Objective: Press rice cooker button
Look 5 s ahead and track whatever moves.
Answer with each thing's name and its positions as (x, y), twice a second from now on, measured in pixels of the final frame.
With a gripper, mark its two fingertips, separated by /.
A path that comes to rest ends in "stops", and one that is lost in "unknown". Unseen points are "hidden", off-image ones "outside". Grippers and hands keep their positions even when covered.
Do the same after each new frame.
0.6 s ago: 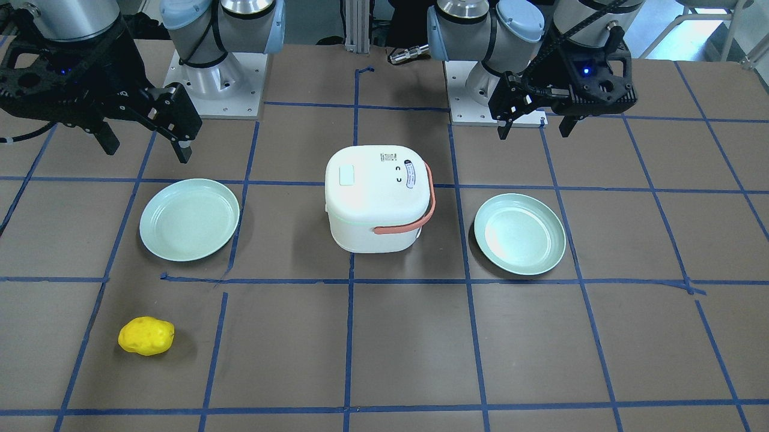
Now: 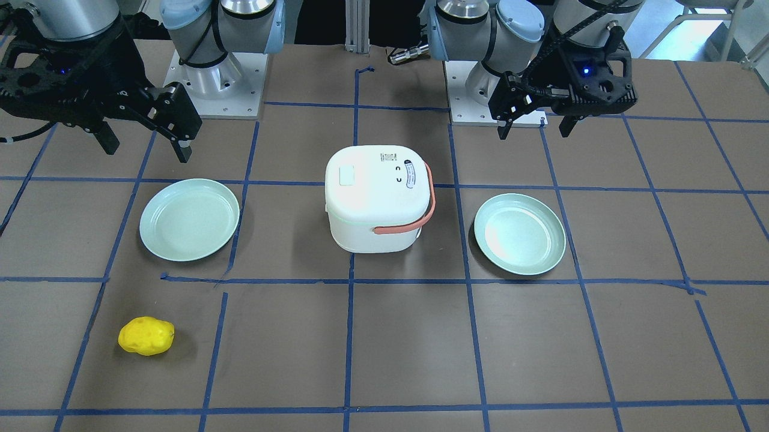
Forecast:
robot's right gripper: (183, 159)/(117, 150) (184, 158)/(117, 149) (186, 157)/(120, 149) (192, 159)/(125, 154) (194, 159)/(144, 156) (223, 160)/(222, 160) (304, 162)/(304, 162) (334, 166)/(333, 166) (339, 174)/(339, 174) (341, 175)/(341, 175) (345, 175)/(333, 175)

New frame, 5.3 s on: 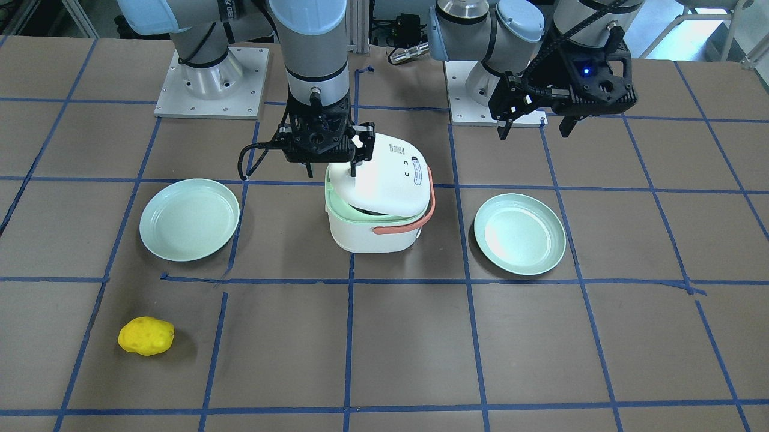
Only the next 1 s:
white rice cooker lid: (381, 175) (422, 152) (428, 148)
robot's right gripper: (349, 174)/(313, 174) (319, 173)/(262, 175) (253, 171)/(187, 173)

